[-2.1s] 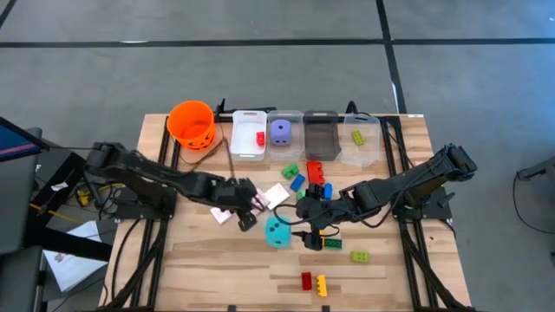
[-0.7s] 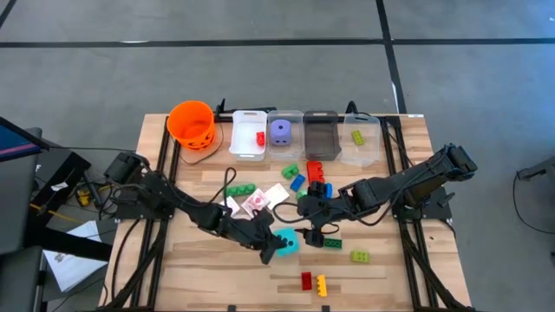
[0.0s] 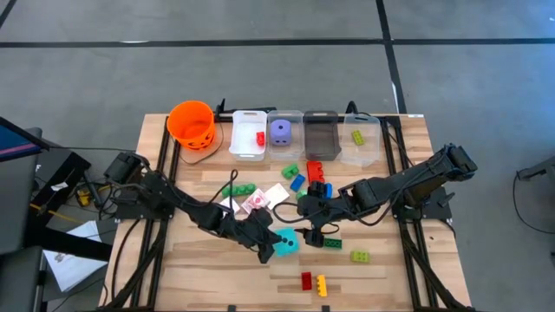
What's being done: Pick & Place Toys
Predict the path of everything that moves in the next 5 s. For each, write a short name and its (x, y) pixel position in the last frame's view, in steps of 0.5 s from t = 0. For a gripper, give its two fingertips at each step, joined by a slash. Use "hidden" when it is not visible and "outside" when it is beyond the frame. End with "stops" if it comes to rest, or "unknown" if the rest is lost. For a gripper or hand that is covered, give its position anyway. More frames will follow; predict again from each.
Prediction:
teal foam die: (285, 242) (284, 242) (284, 241) (280, 235) (277, 230) (274, 225) (273, 224) (272, 224) (273, 223) (274, 221) (275, 218)
robot's left gripper: (281, 240)/(281, 240) (282, 241)/(282, 241) (278, 237)/(278, 237) (278, 230)/(278, 230) (270, 228)/(270, 228) (261, 219)/(261, 219) (261, 219)/(261, 219) (258, 225)/(258, 225) (259, 237)/(259, 237) (258, 222)/(258, 222) (259, 214)/(259, 214)
robot's right gripper: (295, 230)/(298, 204) (295, 230)/(298, 204) (295, 230)/(299, 204) (295, 230)/(299, 205) (299, 231)/(302, 206) (298, 231)/(302, 205) (300, 226)/(305, 201) stops

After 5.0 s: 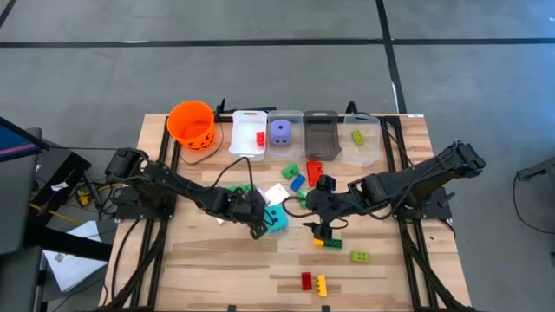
robot's left gripper: (259, 214)/(259, 214) (264, 209)/(264, 209) (254, 214)/(254, 214) (271, 209)/(271, 209) (267, 195)/(267, 195) (269, 205)/(269, 205) (266, 216)/(266, 216) (266, 217)/(266, 217) stops
robot's right gripper: (303, 223)/(307, 198) (303, 223)/(306, 198) (313, 222)/(314, 196) (331, 209)/(332, 186) (328, 207)/(331, 186) (318, 221)/(319, 198) (309, 220)/(310, 198) (293, 230)/(294, 207) (288, 225)/(291, 203) (289, 225)/(290, 203) (282, 232)/(281, 209)

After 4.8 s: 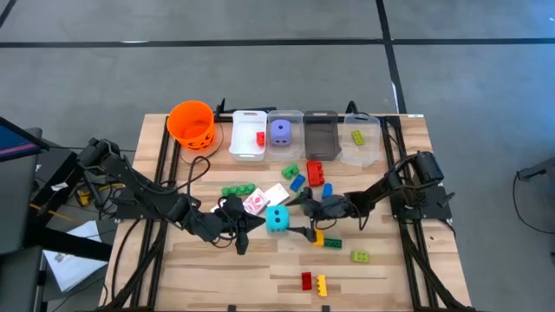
teal foam die: (277, 218) (273, 224) (272, 228) (262, 223) (262, 223) (262, 223) (264, 222) (266, 222) stops
robot's left gripper: (265, 221)/(265, 221) (265, 221)/(265, 221) (265, 221)/(265, 221) (264, 220)/(264, 220) (253, 225)/(253, 225) (255, 235)/(255, 235) (245, 222)/(245, 222) (258, 223)/(258, 223) (255, 222)/(255, 222) (252, 230)/(252, 230) (252, 230)/(252, 230)
robot's right gripper: (286, 229)/(285, 206) (282, 235)/(279, 212) (284, 237)/(280, 220) (282, 232)/(280, 222) (279, 231)/(277, 214) (279, 230)/(277, 213) (280, 231)/(278, 213) (280, 230)/(278, 213) (281, 224)/(282, 207) (281, 212)/(285, 196) (284, 219)/(287, 203)

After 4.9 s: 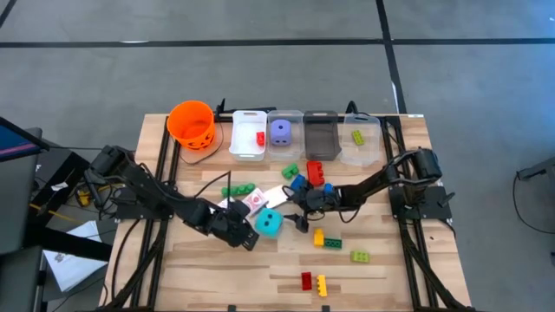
robot's left gripper: (252, 230)/(252, 230) (245, 221)/(245, 221) (256, 226)/(256, 226) (261, 229)/(261, 229) (259, 229)/(259, 229) (258, 231)/(258, 231) (260, 230)/(260, 230) (261, 230)/(261, 230) (261, 230)/(261, 230) (265, 226)/(265, 226) (265, 225)/(265, 225)
robot's right gripper: (284, 217)/(287, 201) (287, 223)/(290, 208) (290, 218)/(295, 203) (292, 221)/(296, 206) (296, 242)/(297, 225) (298, 244)/(297, 227) (294, 232)/(295, 216) (296, 241)/(295, 221) (292, 233)/(293, 212) (286, 235)/(286, 213) (284, 235)/(286, 213)

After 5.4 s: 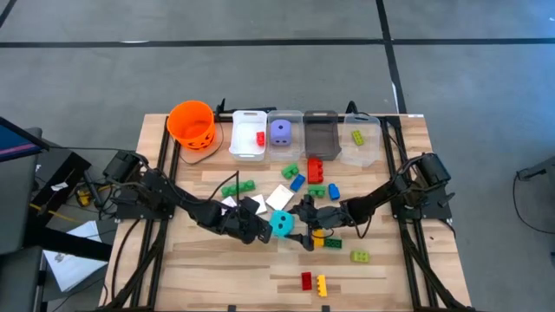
teal foam die: (281, 224) (281, 222) (282, 221) (281, 220) (280, 221) (286, 187) (291, 154) (292, 136) (284, 143) (287, 141) (289, 142)
robot's left gripper: (269, 221)/(269, 221) (269, 221)/(269, 221) (270, 219)/(270, 219) (269, 219)/(269, 219) (267, 219)/(267, 219) (261, 211)/(261, 211) (225, 185)/(225, 185) (221, 179)/(221, 179) (234, 183)/(234, 183) stops
robot's right gripper: (284, 234)/(287, 212) (283, 232)/(287, 211) (283, 229)/(288, 210) (280, 227)/(287, 207) (279, 224)/(284, 210) (274, 232)/(279, 218) (277, 162)/(290, 153) (287, 135)/(302, 128) (280, 152)/(295, 140) (281, 148)/(297, 137) (283, 141)/(300, 133)

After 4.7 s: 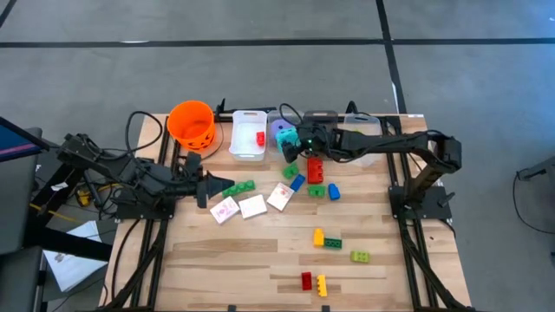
teal foam die: (288, 140) (290, 144) (289, 142) (288, 140) (286, 140) (284, 140) (277, 142) stops
purple foam die: (280, 133) (279, 133) (279, 132) (278, 132) (277, 131) (276, 130) (272, 130) stops
white plastic bin: (248, 135) (248, 135) (248, 135) (248, 135) (247, 136) (246, 136) (240, 137) (235, 137) (235, 137) (235, 138) (234, 143)
clear plastic bin: (285, 135) (285, 135) (285, 136) (284, 136) (283, 136) (282, 136) (277, 137) stops
small red brick: (260, 139) (260, 139) (260, 139) (260, 139) (260, 139) (259, 140) (252, 142) (246, 144) stops
robot's left gripper: (235, 183)/(235, 183) (235, 183)/(235, 183) (235, 183)/(235, 183) (235, 185)/(235, 185) (235, 185)/(235, 185) (235, 184)/(235, 184) (235, 184)/(235, 184) (236, 183)/(236, 183) (219, 162)/(219, 162) (237, 155)/(237, 155) (249, 160)/(249, 160)
robot's right gripper: (282, 145)/(299, 135) (281, 142)/(297, 133) (266, 143)/(280, 128) (275, 148)/(292, 137) (278, 148)/(296, 140) (278, 146)/(296, 138) (269, 153)/(286, 145) (262, 163)/(273, 147) (268, 190)/(280, 171) (271, 202)/(280, 179) (279, 214)/(284, 188)

